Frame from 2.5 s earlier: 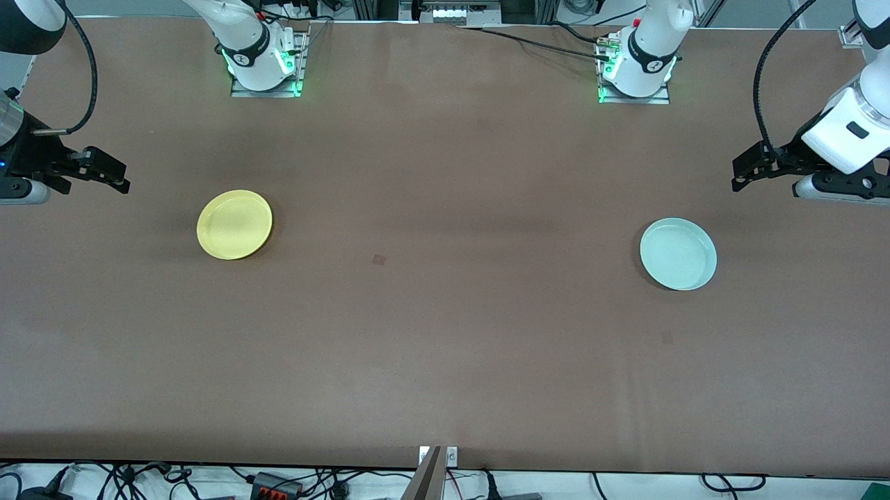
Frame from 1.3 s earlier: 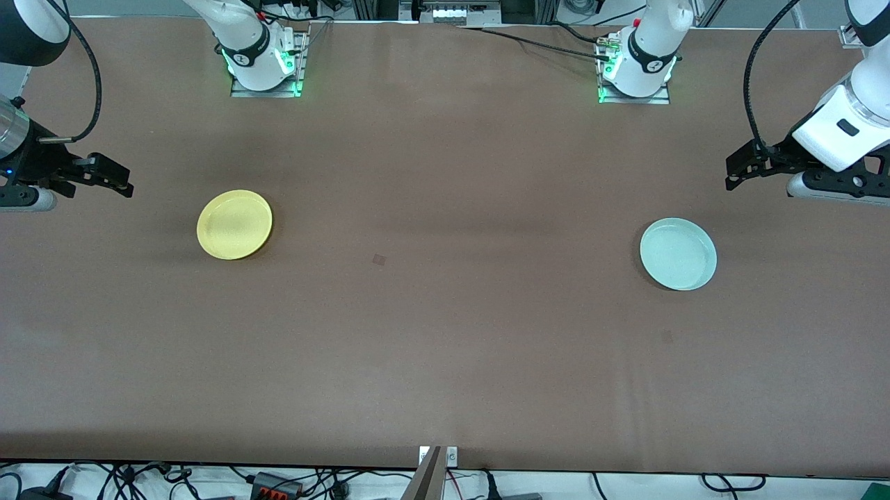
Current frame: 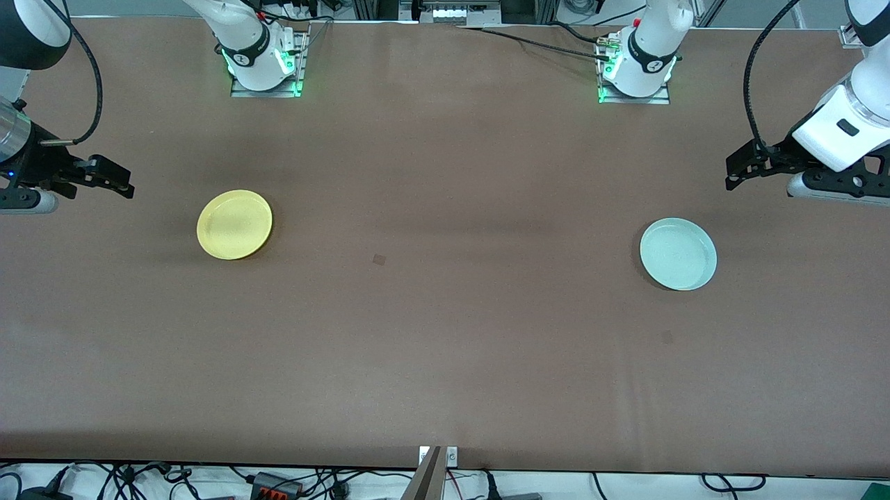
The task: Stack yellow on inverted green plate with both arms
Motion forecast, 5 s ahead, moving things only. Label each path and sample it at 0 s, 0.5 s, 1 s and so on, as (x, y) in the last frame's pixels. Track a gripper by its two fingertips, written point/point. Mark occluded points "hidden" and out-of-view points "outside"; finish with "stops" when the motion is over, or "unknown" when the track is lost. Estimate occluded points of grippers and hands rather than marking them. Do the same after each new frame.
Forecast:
robot's left gripper: (729, 186)/(785, 192) (729, 186)/(785, 192) (725, 185)/(781, 192) (719, 185)/(775, 191) (720, 185)/(776, 191) (721, 184)/(777, 189) (718, 208)/(768, 211) (707, 251)/(749, 256) (718, 257)/(753, 266) (703, 258)/(728, 267) (711, 266)/(719, 269)
robot's right gripper: (77, 194)/(129, 194) (80, 194)/(133, 193) (81, 194)/(133, 193) (81, 194)/(133, 193) (81, 194)/(133, 193) (81, 194)/(133, 193) (81, 194)/(133, 193) (81, 194)/(133, 193) (81, 193)/(134, 192) (113, 200)/(162, 197) (182, 218)/(226, 210)

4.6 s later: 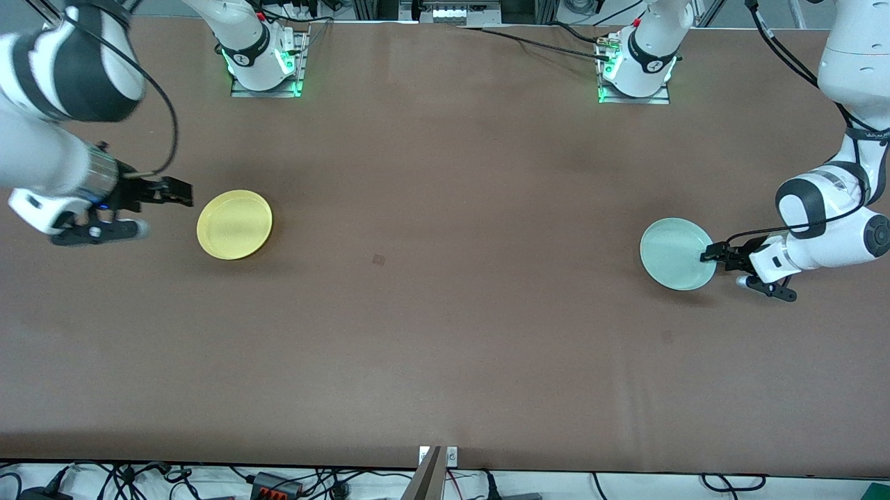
pale green plate: (679, 254) (684, 259) (680, 276) (669, 281) (633, 264) (597, 247) (572, 242) (550, 241) (533, 242) (522, 242) (513, 244)
robot's left gripper: (702, 259)/(726, 267) (717, 272)/(720, 272) (718, 291)/(719, 291) (714, 295)/(715, 296) (664, 266)/(665, 266) (627, 238)/(628, 238) (598, 230)/(599, 230) (560, 223)/(561, 223) (541, 217)/(542, 217) (529, 216)/(530, 216) (511, 224)/(515, 221)
robot's right gripper: (138, 206)/(186, 201) (188, 218)/(231, 212) (208, 214)/(247, 209) (223, 219)/(260, 214) (243, 224)/(279, 220) (219, 227)/(255, 226) (193, 231)/(226, 232) (193, 230)/(216, 231) (205, 224)/(206, 224) (193, 226)/(194, 226) (205, 233)/(206, 233)

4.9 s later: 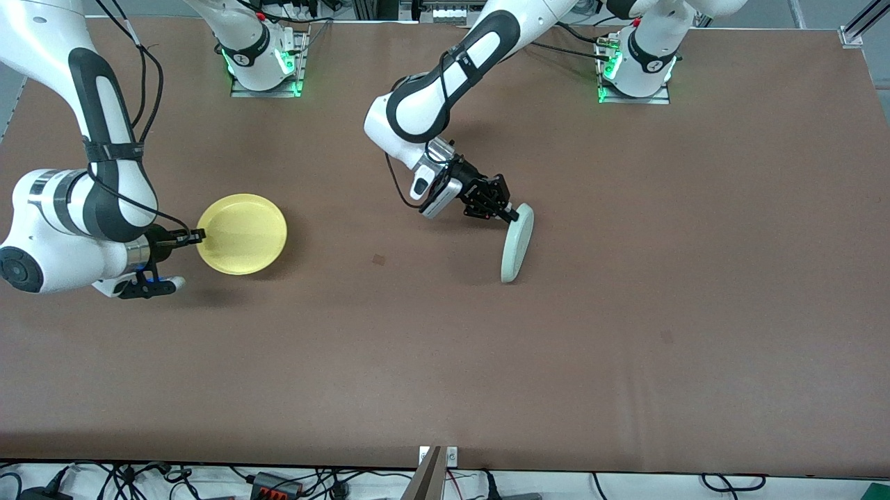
yellow plate: (242, 233) (257, 232) (284, 234) (325, 239) (408, 236) (450, 236) (463, 239) (467, 241) stops
pale green plate: (517, 243) (489, 249) (473, 253) stops
robot's left gripper: (515, 221)/(518, 219) (451, 238)/(477, 231) (441, 266)/(480, 259) (515, 267)/(558, 267) (604, 263)/(653, 269) (670, 225)/(723, 237) (710, 183)/(766, 193) (717, 194)/(769, 202) (718, 184)/(772, 193) stops
robot's right gripper: (199, 233)/(200, 232) (231, 233)/(233, 232) (237, 234)/(238, 233) (288, 241)/(289, 241) (369, 234)/(371, 233) (419, 232)/(420, 232) (427, 231)/(428, 231) (430, 235)/(431, 235) (435, 235)/(436, 235) (429, 240)/(447, 241) (351, 236)/(388, 237)

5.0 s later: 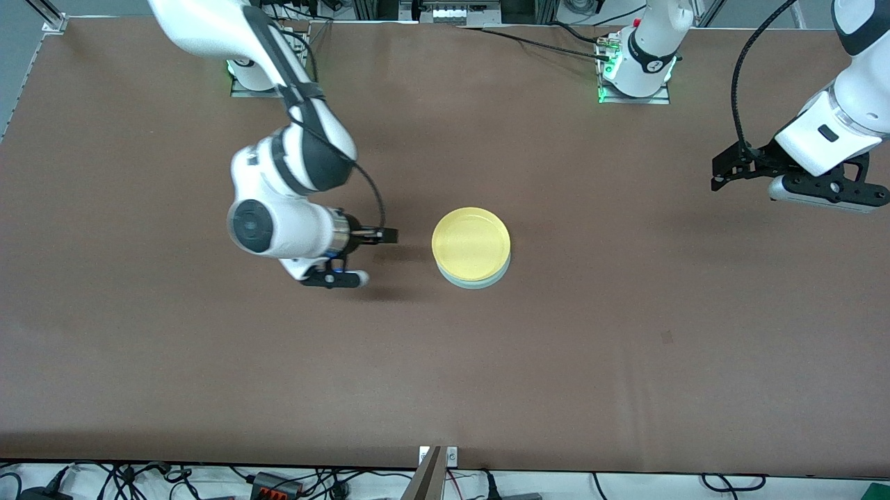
robot's right gripper: (352, 236)/(390, 237) (269, 233)/(309, 237) (228, 240)/(272, 242) (143, 234)/(192, 238) (63, 220)/(122, 222) (44, 209)/(103, 210) (60, 192)/(117, 193) (72, 176)/(126, 176) (58, 174)/(114, 175) stops

